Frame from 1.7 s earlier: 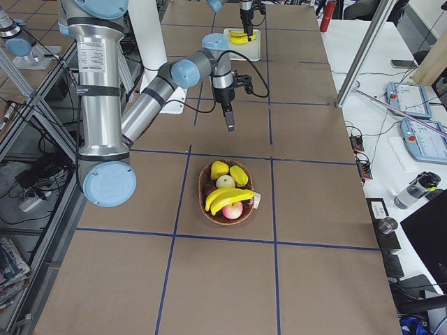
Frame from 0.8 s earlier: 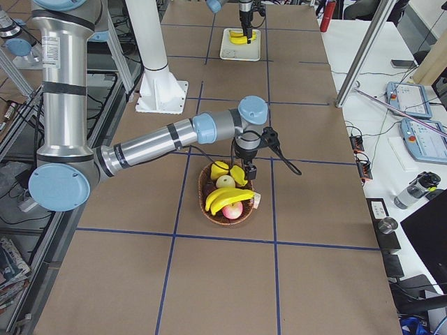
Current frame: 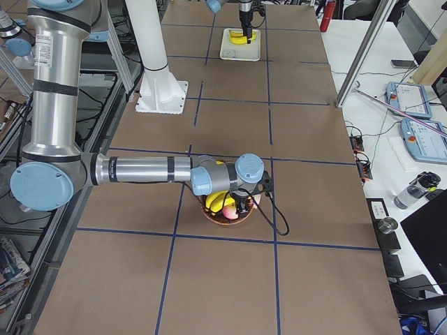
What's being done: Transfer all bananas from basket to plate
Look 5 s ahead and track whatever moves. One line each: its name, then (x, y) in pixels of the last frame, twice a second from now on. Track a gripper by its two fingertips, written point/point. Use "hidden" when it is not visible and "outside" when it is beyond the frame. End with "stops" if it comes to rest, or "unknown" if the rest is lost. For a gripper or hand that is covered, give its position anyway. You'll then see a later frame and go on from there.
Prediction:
yellow banana: (230, 200) (231, 200) (231, 200) (231, 200) (232, 200) (233, 200) (233, 197) (233, 195) (241, 193) (249, 191) (256, 177)
robot's right gripper: (232, 190)/(238, 212) (228, 191)/(235, 212) (224, 188)/(231, 209) (223, 192)/(229, 211) (224, 195)/(228, 207) (225, 194)/(228, 205) (225, 191)/(228, 199) (224, 188)/(227, 195) (223, 189)/(226, 197) (231, 189)/(233, 198) (258, 177)/(261, 185)

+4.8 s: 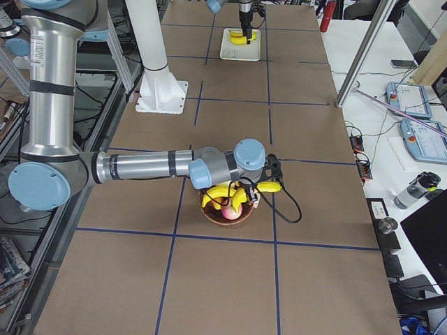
yellow banana: (254, 191) (258, 159) (261, 127) (257, 104) (246, 91) (235, 78) (227, 69) (227, 68) (226, 67) (227, 65) (231, 61)
robot's left gripper: (243, 40)/(246, 47) (243, 40)/(246, 47) (244, 40)/(247, 47) (244, 49)/(249, 53) (246, 57)/(251, 57) (244, 61)/(249, 59) (243, 64)/(247, 61) (236, 68)/(240, 65) (232, 71)/(235, 68) stops
robot's right gripper: (245, 186)/(248, 194) (272, 155)/(275, 163) (271, 118)/(272, 125) (247, 96)/(247, 102) (232, 84)/(232, 89) (225, 71)/(225, 77) (222, 64)/(222, 69) (221, 61)/(222, 67) (221, 61)/(221, 67) (221, 61)/(221, 66) (219, 55)/(220, 66)

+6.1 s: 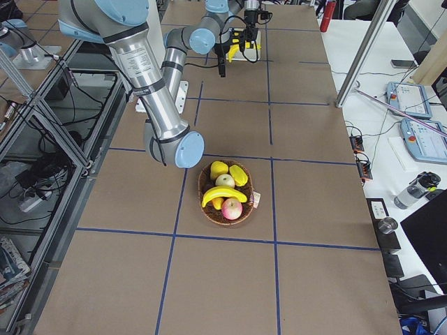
yellow banana: (243, 47) (246, 42) (250, 36) (250, 32) (247, 32) (244, 39) (243, 44) (242, 47) stops
robot's left gripper: (247, 52)/(249, 52) (251, 36)/(253, 36) (252, 38)/(255, 39) (252, 31)/(254, 34) (244, 34)/(245, 39) (241, 39)/(241, 45) (243, 41)/(243, 47) (245, 37)/(245, 49) (247, 31)/(248, 43) (247, 27)/(248, 38) (247, 28)/(248, 38)
robot's right gripper: (223, 61)/(223, 76) (225, 67)/(225, 82) (227, 69)/(227, 84) (229, 70)/(228, 85) (230, 76)/(229, 90) (230, 78)/(231, 93) (231, 78)/(231, 93) (232, 79)/(232, 94) (231, 91)/(231, 106) (229, 115)/(232, 129) (226, 138)/(234, 153)

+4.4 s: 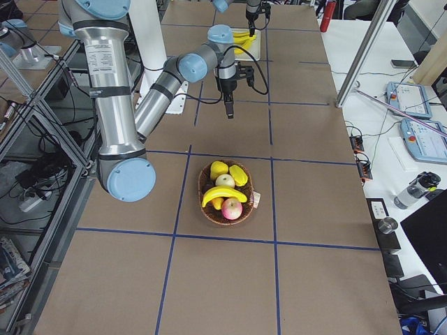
yellow banana: (223, 194) (223, 194) (223, 194) (223, 194) (224, 194) (224, 195) (227, 190) (235, 175) (243, 161) (247, 142) (239, 114)
robot's left gripper: (247, 27)/(248, 38) (247, 28)/(248, 38) (247, 28)/(248, 37) (247, 28)/(248, 37) (247, 27)/(248, 37) (247, 27)/(248, 37) (247, 27)/(248, 37) (247, 27)/(248, 37) (247, 29)/(248, 38) (250, 42)/(253, 48) (250, 52)/(255, 53)
robot's right gripper: (229, 108)/(231, 123) (227, 132)/(234, 147) (226, 157)/(234, 173) (219, 173)/(227, 189) (213, 183)/(222, 198) (212, 188)/(220, 201) (214, 192)/(218, 199) (217, 191)/(220, 199) (225, 170)/(229, 178) (242, 128)/(245, 136) (235, 100)/(237, 107)

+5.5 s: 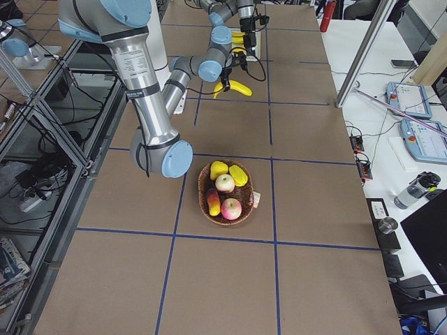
yellow banana: (232, 87) (229, 79) (226, 71) (225, 66) (226, 66) (226, 66) (231, 61) (237, 52) (244, 43) (246, 38) (246, 36)
robot's left gripper: (247, 60)/(251, 59) (242, 65)/(246, 63) (238, 67)/(242, 65) (232, 70)/(234, 69) (228, 72)/(230, 71) (228, 73)/(229, 72) (230, 72)/(231, 71) (237, 66)/(239, 66) (245, 49)/(247, 50) (249, 42)/(250, 43) (251, 32)/(250, 35)
robot's right gripper: (222, 82)/(224, 89) (216, 71)/(218, 78) (216, 65)/(218, 71) (216, 64)/(219, 71) (217, 64)/(219, 71) (217, 64)/(219, 70) (213, 54)/(218, 67) (209, 55)/(214, 70) (220, 70)/(223, 84) (226, 78)/(228, 92) (228, 81)/(229, 95)

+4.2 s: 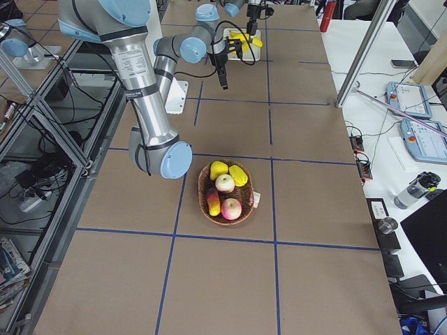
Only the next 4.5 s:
robot's left gripper: (246, 46)/(248, 46) (250, 39)/(251, 40) (250, 30)/(249, 33) (246, 36)/(245, 41) (248, 38)/(247, 44) (247, 40)/(246, 46) (250, 36)/(248, 47) (252, 32)/(249, 44) (261, 9)/(258, 18) outside/(255, 2)
robot's right gripper: (224, 75)/(226, 89) (227, 79)/(229, 93) (228, 83)/(230, 96) (229, 84)/(230, 97) (229, 83)/(230, 97) (229, 83)/(230, 97) (229, 83)/(230, 97) (235, 90)/(237, 103) (245, 115)/(249, 129) (253, 154)/(259, 174)

